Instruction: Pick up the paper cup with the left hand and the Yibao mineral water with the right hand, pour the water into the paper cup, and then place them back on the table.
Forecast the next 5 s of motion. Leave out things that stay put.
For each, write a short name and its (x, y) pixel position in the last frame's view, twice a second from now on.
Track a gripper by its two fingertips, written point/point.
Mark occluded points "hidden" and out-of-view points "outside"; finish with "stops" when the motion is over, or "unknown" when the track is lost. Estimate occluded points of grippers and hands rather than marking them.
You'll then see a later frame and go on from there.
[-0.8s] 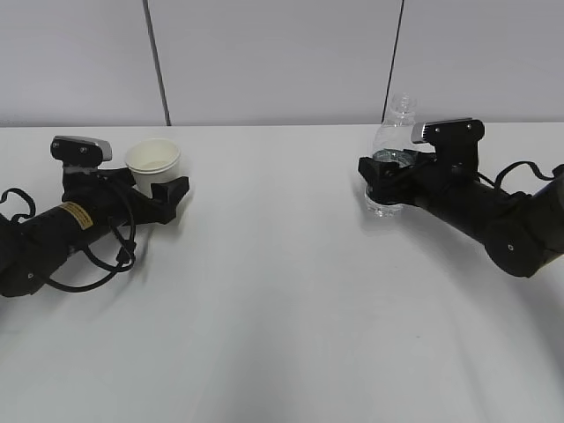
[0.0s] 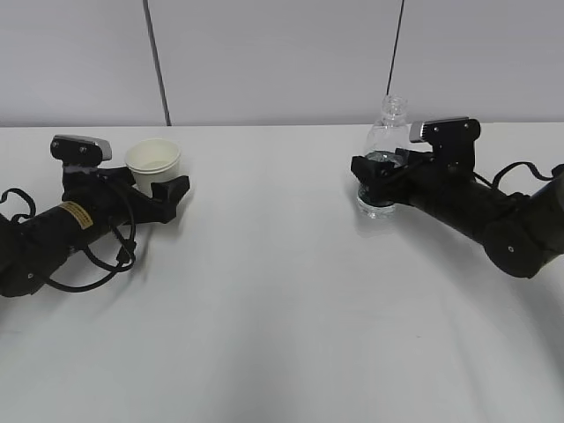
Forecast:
robot's left gripper: (150, 174)/(182, 182) (150, 174)/(182, 182) (152, 166)/(184, 175) (149, 146)/(182, 155) (142, 119)/(176, 129) (120, 94)/(158, 103) (88, 77)/(130, 83) (47, 64)/(92, 66) outside/(47, 52) outside/(11, 71) outside/(6, 118)
robot's right gripper: (359, 164)/(395, 158) (361, 148)/(399, 141) (366, 124)/(406, 116) (369, 113)/(410, 105) (379, 84)/(423, 75) (401, 55)/(445, 46) (424, 43)/(471, 35) (444, 12)/(494, 7) (473, 20)/(525, 19) (525, 46)/outside (532, 53)/outside

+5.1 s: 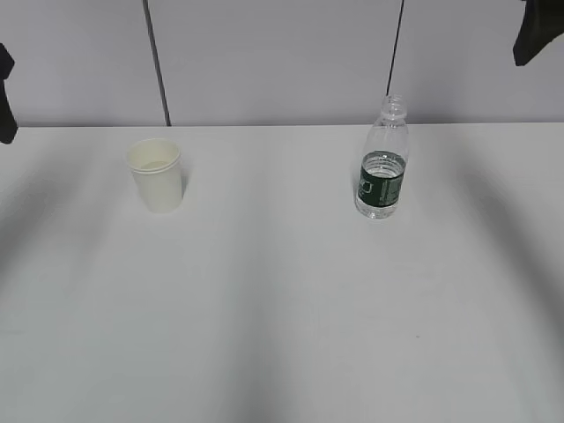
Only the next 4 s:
robot's left gripper: outside/(1, 129) outside/(6, 135) outside outside outside stops
robot's right gripper: (529, 56)/outside (525, 48)/outside outside outside outside stops

